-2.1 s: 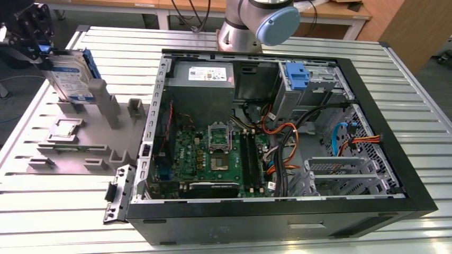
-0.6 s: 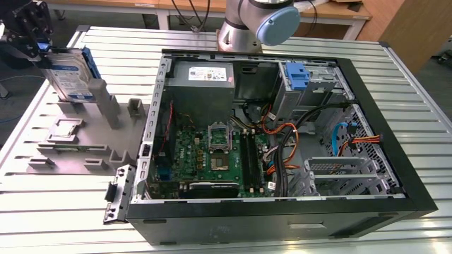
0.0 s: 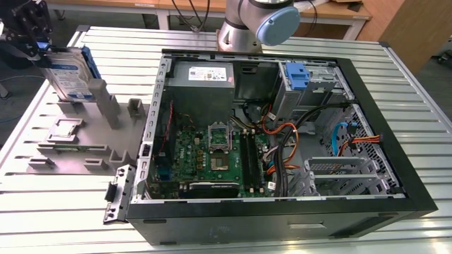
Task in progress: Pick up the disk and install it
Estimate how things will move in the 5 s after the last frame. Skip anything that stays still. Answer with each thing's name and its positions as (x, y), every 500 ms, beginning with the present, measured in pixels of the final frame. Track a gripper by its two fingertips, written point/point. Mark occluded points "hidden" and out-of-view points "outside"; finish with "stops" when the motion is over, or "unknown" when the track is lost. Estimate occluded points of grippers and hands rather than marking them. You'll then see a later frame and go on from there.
hard disk in blue caddy: (74, 75) (74, 74) (73, 74) (73, 73) (72, 72) (72, 71) (72, 70) (71, 69) stops
gripper: (51, 63)/(45, 71) (50, 62)/(44, 71) (50, 61)/(44, 70) (49, 61)/(43, 69) (49, 60)/(43, 68) (48, 59)/(42, 68) (48, 58)/(42, 67) (47, 57)/(41, 65) stops

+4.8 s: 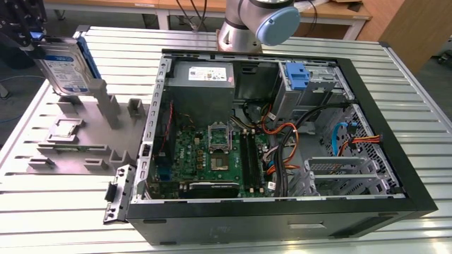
gripper: (45, 54)/(39, 63) (44, 53)/(38, 62) (44, 52)/(38, 61) (43, 51)/(37, 60) (43, 51)/(37, 60) (43, 50)/(36, 59) (42, 49)/(36, 58) stops

